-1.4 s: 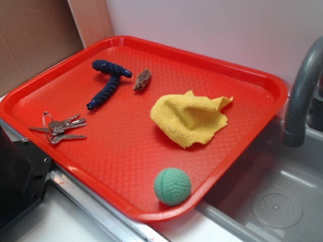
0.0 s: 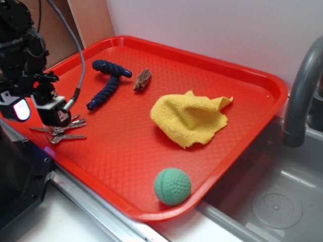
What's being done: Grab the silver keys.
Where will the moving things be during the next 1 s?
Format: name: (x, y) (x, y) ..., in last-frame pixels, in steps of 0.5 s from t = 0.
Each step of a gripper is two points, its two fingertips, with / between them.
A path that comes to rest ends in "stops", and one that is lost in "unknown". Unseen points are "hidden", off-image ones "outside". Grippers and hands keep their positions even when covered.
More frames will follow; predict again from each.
robot's right gripper: (25, 123)/(58, 125) (35, 130)/(64, 133) (42, 129)/(56, 130)

